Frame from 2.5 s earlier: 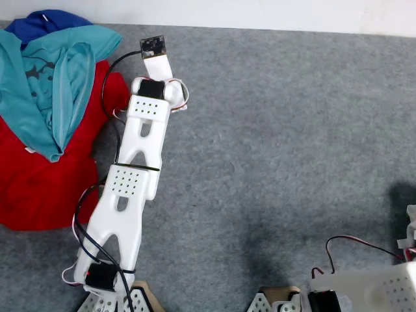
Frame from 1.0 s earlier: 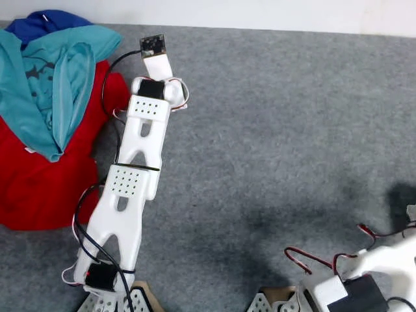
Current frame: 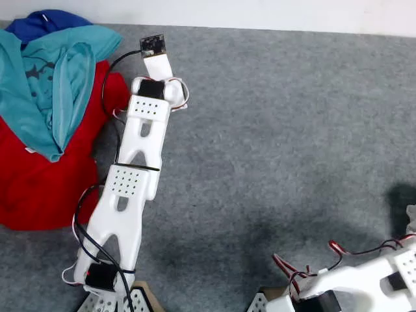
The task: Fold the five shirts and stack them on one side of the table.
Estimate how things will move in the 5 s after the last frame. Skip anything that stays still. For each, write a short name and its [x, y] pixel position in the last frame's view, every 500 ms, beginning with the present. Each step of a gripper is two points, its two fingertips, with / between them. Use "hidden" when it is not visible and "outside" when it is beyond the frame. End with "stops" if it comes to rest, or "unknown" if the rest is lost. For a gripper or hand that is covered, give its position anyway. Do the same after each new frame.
right gripper: [398, 245]/[402, 242] [398, 245]/[402, 242] [398, 245]/[402, 242] [398, 245]/[402, 242] [397, 244]/[398, 239] [396, 243]/[397, 238] [396, 242]/[397, 237] [396, 242]/[397, 237] [396, 242]/[397, 237] [396, 242]/[397, 236] [396, 239]/[396, 234]

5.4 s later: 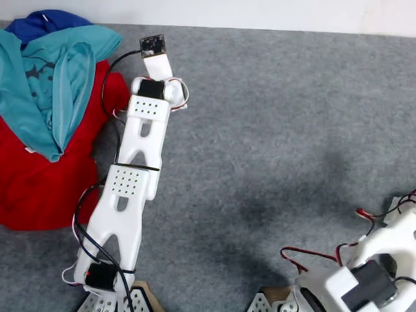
teal printed T-shirt: [47, 83] [47, 83] [47, 83] [47, 83] [47, 83] [47, 83] [47, 83] [51, 82] [87, 89] [160, 109] [169, 117]
left gripper: [162, 111]/[167, 111] [162, 111]/[167, 111] [137, 107]/[142, 106] [70, 109]/[75, 106] [41, 122]/[49, 118] [44, 142]/[57, 136] [47, 150]/[56, 147] [71, 150]/[74, 148] [136, 146]/[140, 145] [233, 147]/[237, 148] [233, 147]/[304, 150]
right gripper: [394, 234]/[393, 229] outside [390, 218]/[387, 213] [325, 207]/[321, 205] [288, 204]/[284, 204] [282, 207]/[278, 208] [279, 209]/[274, 210] [279, 209]/[274, 210] [280, 209]/[275, 210] [282, 209]/[278, 209] [289, 211]/[285, 211]

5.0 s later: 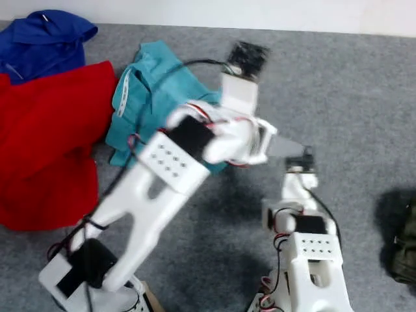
teal printed T-shirt: [169, 117] [188, 130] [188, 130] [188, 130] [188, 130] [189, 130] [188, 129] [185, 133] stops
left gripper: [233, 147]/[304, 150] [117, 116]/[175, 92] [115, 132]/[155, 115] [114, 148]/[136, 139] [112, 164]/[116, 162] [122, 156]/[125, 155] [117, 142]/[122, 140] [118, 150]/[137, 136] [104, 162]/[125, 146] [100, 186]/[119, 175] [103, 191]/[120, 184]
right gripper: [289, 211]/[285, 211] [304, 215]/[300, 213] [303, 214]/[299, 213] [302, 214]/[297, 212] stops

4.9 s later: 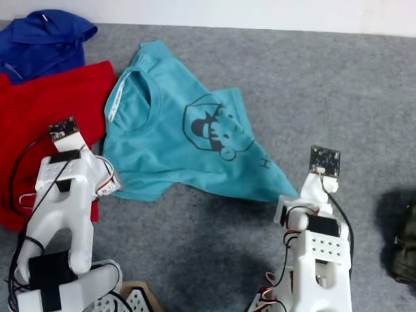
left gripper: [103, 192]/[123, 185] [103, 183]/[108, 181] [105, 176]/[110, 174] [104, 179]/[114, 175] [103, 184]/[118, 178] [103, 187]/[122, 181] [105, 185]/[124, 179] [108, 182]/[118, 179] [109, 179]/[114, 178] [110, 172]/[114, 171] [111, 161]/[115, 159]
right gripper: [299, 213]/[294, 213] [299, 213]/[294, 213] [299, 213]/[294, 213] [298, 213]/[294, 212] [297, 213]/[293, 212] [296, 213]/[292, 212] [296, 213]/[292, 212] [296, 213]/[292, 212] [295, 213]/[291, 212] [292, 209]/[286, 209] [288, 201]/[275, 201]

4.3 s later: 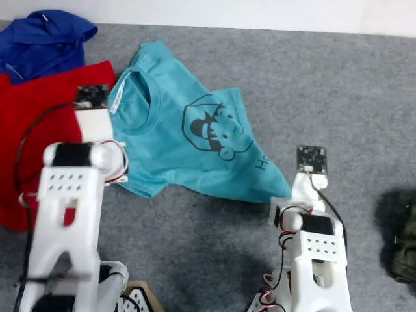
teal printed T-shirt: [183, 135] [183, 131] [182, 128] [182, 125] [181, 125] [179, 122] [180, 120] [180, 121] stops
left gripper: [109, 177]/[114, 176] [110, 165]/[115, 164] [112, 154]/[116, 152] [113, 145]/[117, 143] [113, 146]/[118, 144] [114, 149]/[119, 147] [120, 150]/[124, 148] stops
right gripper: [294, 213]/[290, 212] [290, 204]/[279, 204] [285, 196]/[269, 196] [277, 193]/[256, 193] [264, 199]/[242, 202] [268, 174]/[260, 175] [273, 152]/[268, 151] [275, 157]/[271, 157] [275, 167]/[270, 166] [273, 170]/[268, 170] [272, 173]/[267, 173]

